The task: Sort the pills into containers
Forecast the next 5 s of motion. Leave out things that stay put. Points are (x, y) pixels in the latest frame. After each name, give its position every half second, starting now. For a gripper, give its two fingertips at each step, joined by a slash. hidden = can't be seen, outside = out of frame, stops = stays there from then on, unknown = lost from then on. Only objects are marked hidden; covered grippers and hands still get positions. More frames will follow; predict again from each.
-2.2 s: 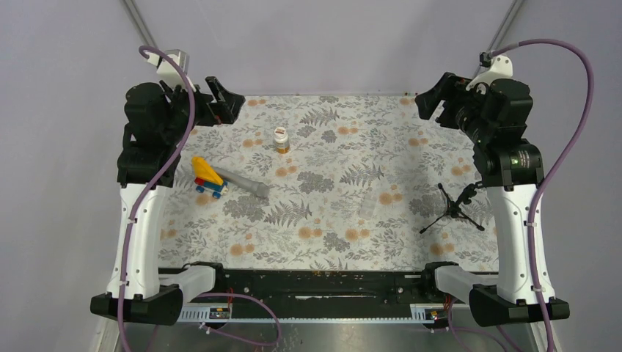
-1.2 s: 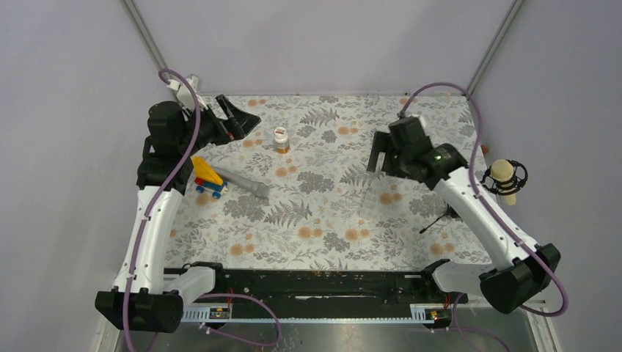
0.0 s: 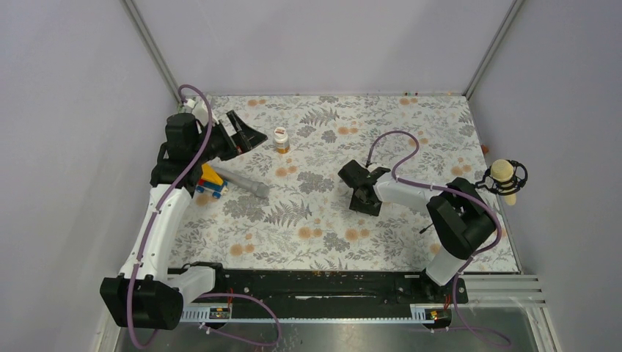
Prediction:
clear plastic pill box: hidden hidden (320, 174) (321, 171) (323, 167) (325, 167) (327, 165) (329, 163) (332, 164) (338, 185) (339, 187)
robot's left gripper: (247, 144)/(266, 136) (272, 160)/(289, 150) (304, 170)/(317, 159) (319, 169)/(325, 163) (322, 170)/(326, 167) (322, 170)/(326, 166) (322, 167)/(325, 164) (322, 164)/(326, 161) (316, 165)/(330, 153) (282, 154)/(301, 141) (267, 151)/(289, 140)
robot's right gripper: (359, 210)/(370, 213) (340, 200)/(352, 202) (317, 180)/(327, 179) (315, 176)/(325, 175) (310, 178)/(330, 177) (318, 178)/(335, 178) (334, 174)/(338, 174) (334, 170)/(339, 172) (337, 167)/(337, 167) (345, 182)/(345, 182) (340, 169)/(359, 170)

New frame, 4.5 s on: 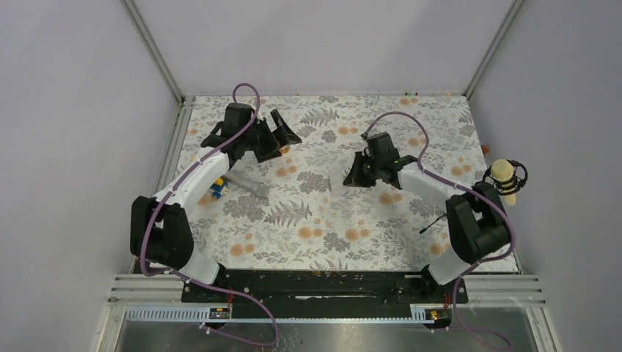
white pill bottle with orange label: (281, 140) (281, 140) (281, 140) (282, 141) (283, 143) (284, 144) (289, 157) (293, 173) (295, 181) stops
robot's left gripper: (282, 154)/(301, 140) (267, 151)/(289, 139) (248, 141)/(272, 129) (263, 140)/(286, 134) (270, 144)/(293, 141) (276, 138)/(289, 138) (290, 168)/(303, 171) (281, 175)/(304, 181) (246, 154)/(274, 154) (238, 158)/(266, 155) (236, 159)/(266, 155)
robot's right gripper: (345, 183)/(345, 183) (340, 168)/(359, 170) (303, 129)/(325, 125) (315, 144)/(337, 139) (331, 146)/(354, 142) (335, 149)/(359, 145) (338, 155)/(361, 152) (331, 165)/(354, 163) (300, 178)/(321, 169) (292, 185)/(309, 171) (291, 186)/(302, 178)

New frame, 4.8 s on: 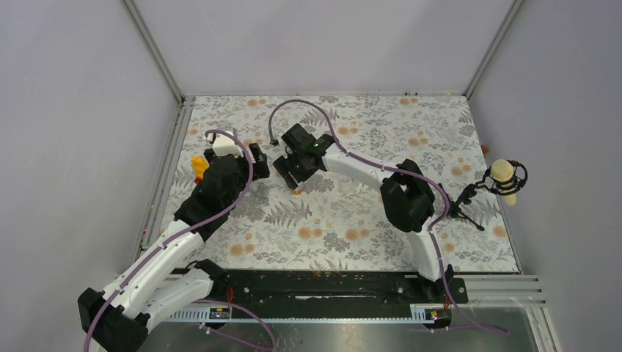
white pill bottle with orange label: (295, 181) (299, 173) (303, 166) (306, 162) (307, 159) (308, 155) (307, 154) (308, 151) (308, 148) stops
robot's left gripper: (236, 158)/(264, 155) (247, 161)/(277, 162) (286, 156)/(307, 171) (312, 168)/(318, 177) (311, 166)/(317, 175) (311, 165)/(316, 175) (311, 164)/(317, 173) (311, 162)/(316, 174) (310, 161)/(315, 173) stops
robot's right gripper: (290, 187)/(303, 176) (292, 183)/(304, 176) (311, 159)/(321, 155) (308, 160)/(317, 156) (305, 155)/(319, 150) (311, 138)/(317, 137) (312, 141)/(318, 139) (310, 137)/(315, 137) (314, 124)/(326, 128) (315, 136)/(329, 129) (313, 143)/(329, 133)

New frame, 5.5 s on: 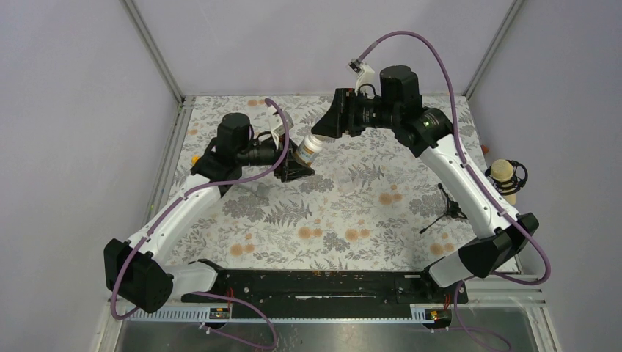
robot's left gripper: (310, 159)/(315, 170) (309, 153)/(314, 165) (309, 147)/(315, 159) (308, 142)/(317, 158) (308, 143)/(313, 158) (312, 151)/(313, 165) (317, 159)/(317, 169) (317, 158)/(317, 169) (315, 157)/(315, 169) (315, 155)/(316, 167) (314, 162)/(319, 172)
robot's right gripper: (312, 130)/(325, 127) (311, 126)/(325, 127) (307, 131)/(318, 133) (307, 130)/(314, 130) (309, 136)/(314, 130) (309, 142)/(314, 136) (309, 146)/(313, 140) (314, 136)/(321, 132) (322, 124)/(325, 123) (321, 124)/(326, 124) (348, 116)/(362, 120)

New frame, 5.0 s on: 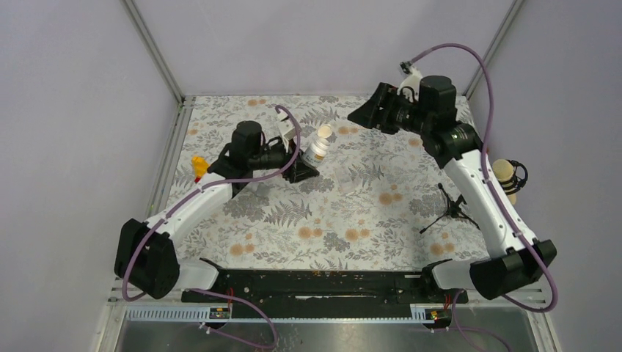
white pill bottle with orange label: (317, 148) (325, 172) (336, 175) (345, 175) (350, 178) hidden hidden hidden hidden hidden hidden
robot's left gripper: (314, 162)/(319, 172) (317, 184)/(325, 193) (325, 185)/(332, 196) (324, 188)/(331, 198) (323, 188)/(330, 200) (323, 190)/(329, 203) (324, 187)/(329, 200) (321, 185)/(326, 198) (319, 186)/(324, 199) stops
robot's right gripper: (348, 116)/(363, 120) (373, 146)/(390, 153) (389, 173)/(407, 182) (390, 182)/(409, 192) (392, 187)/(410, 196) (393, 189)/(411, 199) stops

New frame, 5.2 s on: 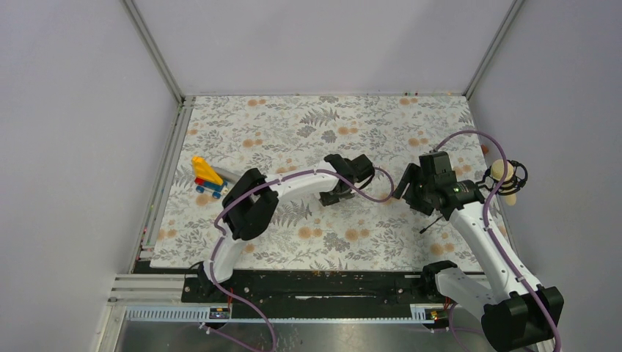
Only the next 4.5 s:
white pill bottle with orange label: hidden hidden hidden hidden hidden hidden hidden (340, 157) (335, 130) (327, 116)
robot's left gripper: (316, 185)/(320, 198) (316, 183)/(320, 197) (314, 182)/(317, 196) (315, 181)/(318, 195) (317, 181)/(318, 195) (312, 182)/(316, 196) (308, 178)/(314, 191) (313, 164)/(323, 176) (327, 125)/(338, 138) (332, 118)/(340, 133)
robot's right gripper: (393, 195)/(411, 205) (394, 198)/(411, 208) (394, 199)/(412, 208) (396, 198)/(414, 208) (398, 200)/(416, 210) (398, 200)/(416, 210) (397, 196)/(415, 206) (382, 177)/(399, 185) (358, 132)/(367, 134) (335, 112)/(349, 103)

